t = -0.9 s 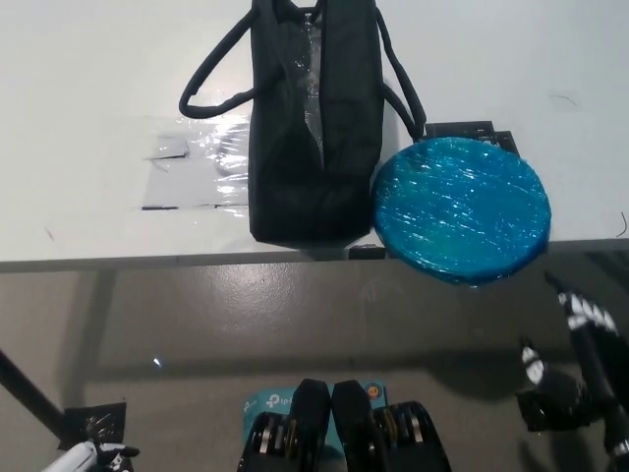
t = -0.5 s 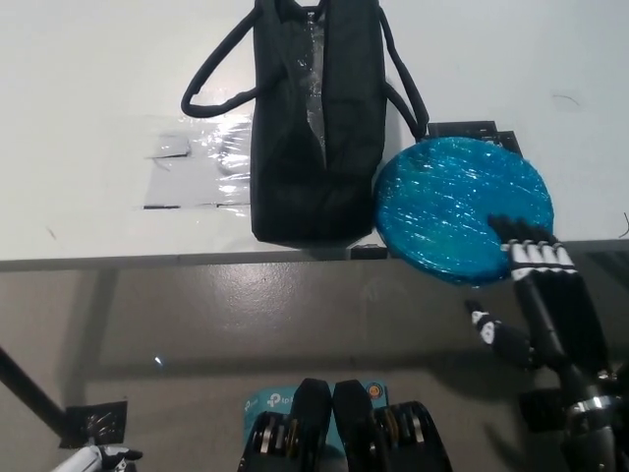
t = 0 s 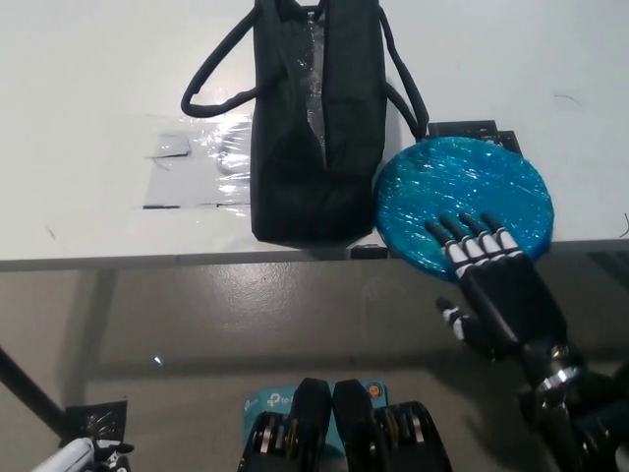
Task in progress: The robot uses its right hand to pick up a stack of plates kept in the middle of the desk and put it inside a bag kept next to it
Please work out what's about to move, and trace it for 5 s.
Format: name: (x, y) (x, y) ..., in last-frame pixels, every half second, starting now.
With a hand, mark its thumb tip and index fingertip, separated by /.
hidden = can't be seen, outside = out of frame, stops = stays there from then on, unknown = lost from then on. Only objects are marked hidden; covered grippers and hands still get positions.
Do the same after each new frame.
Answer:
blue plastic-wrapped stack of plates: (464, 210) (466, 209) (468, 206) (471, 187) (485, 171) (522, 151) (562, 108) (476, 35) (339, 1) (348, 9) (368, 4)
right robot hand: (440, 300)/(427, 224) (463, 303)/(445, 231) (465, 278)/(449, 229) (466, 239)/(451, 199) (492, 203)/(491, 165) (540, 165)/(552, 134) (606, 96)/(613, 67) outside outside (378, 0)/(413, 0) (404, 0)/(438, 0)
left robot hand: (134, 448)/(129, 470) (130, 445)/(126, 468) (132, 442)/(128, 466) (131, 453)/(127, 470) (131, 458)/(126, 470) (131, 460)/(126, 470) (131, 455)/(126, 470) (134, 451)/(130, 470) (138, 450)/(133, 469) (140, 450)/(136, 469) (142, 458)/(138, 470)

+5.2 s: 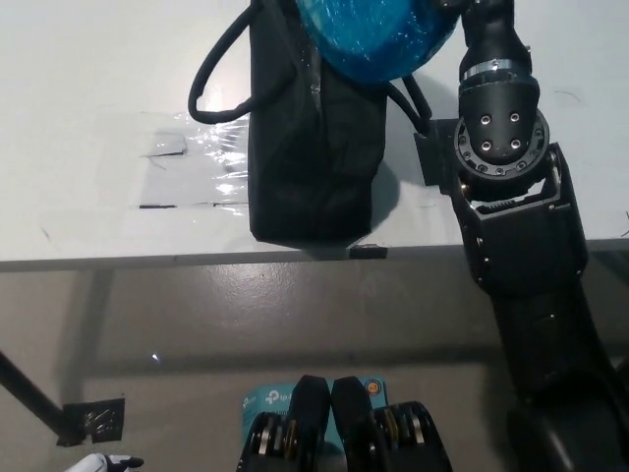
blue plastic-wrapped stack of plates: (376, 0) (376, 0) (400, 39) (380, 72) (343, 50) (334, 43) (342, 66) (335, 79) (318, 81) (329, 85) (336, 87)
right robot hand: (418, 0)/(452, 0) outside (429, 0)/(462, 0) (400, 27)/(425, 5) (341, 9)/(369, 0) (326, 0)/(356, 0) (344, 22)/(373, 18) (325, 35)/(363, 25) (275, 23)/(330, 9) (283, 2)/(322, 0) outside
left robot hand: (143, 462)/(139, 470) (148, 463)/(142, 470) (158, 470)/(150, 470) (157, 470)/(149, 470) outside outside outside outside outside outside outside

